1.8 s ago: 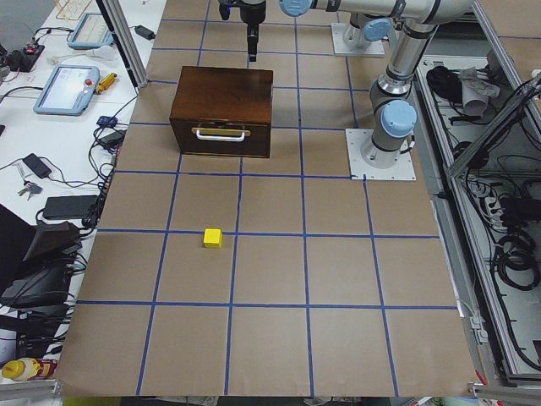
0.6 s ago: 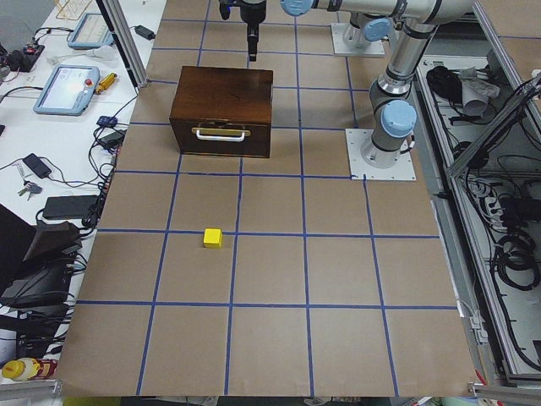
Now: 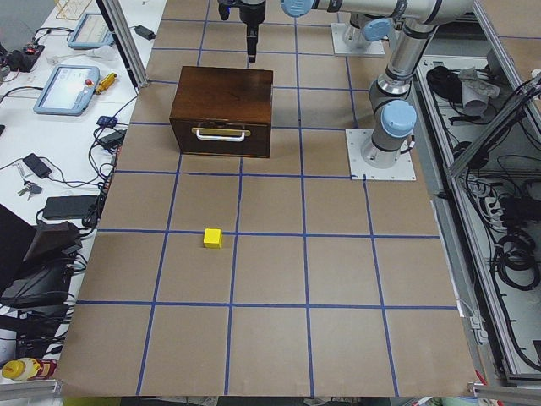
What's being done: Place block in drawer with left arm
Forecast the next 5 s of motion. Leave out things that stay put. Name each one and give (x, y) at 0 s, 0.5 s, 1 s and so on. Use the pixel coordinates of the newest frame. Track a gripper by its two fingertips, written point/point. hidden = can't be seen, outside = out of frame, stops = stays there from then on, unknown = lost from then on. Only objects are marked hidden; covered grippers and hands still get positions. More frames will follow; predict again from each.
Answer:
wooden drawer with white handle: (221, 120) (221, 120) (221, 120) (221, 120) (221, 120) (221, 120) (221, 120) (221, 120) (220, 122) (220, 129) (220, 136)
robot's left gripper: (252, 63)/(253, 45) (246, 86)/(247, 67) (241, 134)/(243, 112) (234, 158)/(238, 135) (226, 157)/(231, 133) (224, 160)/(228, 136) (223, 162)/(226, 138) (222, 163)/(225, 139) (220, 164)/(223, 141) (220, 173)/(223, 149) (225, 189)/(226, 164)

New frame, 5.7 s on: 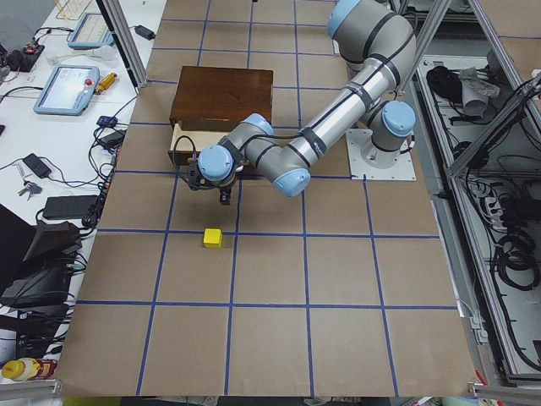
robot's left gripper: (228, 196)/(228, 170) (223, 204)/(225, 178) (215, 219)/(223, 194) (207, 227)/(231, 214) (199, 229)/(226, 230) (200, 230)/(226, 232) (200, 232)/(225, 235) (202, 234)/(226, 237) (203, 236)/(228, 238) stops

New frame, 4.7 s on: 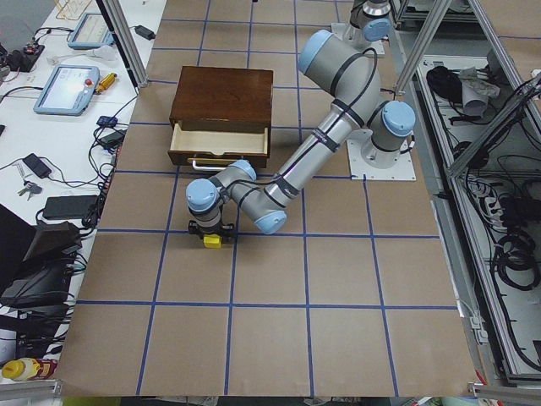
yellow block: (213, 239) (213, 239) (213, 239) (214, 225) (216, 197) (217, 169) (218, 160) (218, 152) (219, 143) stops
robot's left gripper: (203, 236)/(227, 238) (208, 237)/(222, 239) (208, 238)/(222, 239) (206, 237)/(220, 238) (208, 215)/(224, 215) (210, 170)/(227, 170) (205, 131)/(220, 132) (211, 139)/(225, 140) (208, 135)/(233, 135) (219, 105)/(246, 100) (238, 85)/(259, 71)

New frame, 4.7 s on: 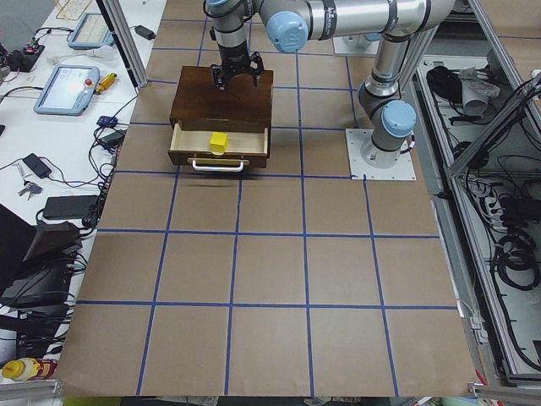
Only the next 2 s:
robot's left gripper: (229, 93)/(255, 85) (240, 82)/(255, 65) (243, 74)/(246, 56) (251, 65)/(252, 48) (255, 67)/(256, 49)

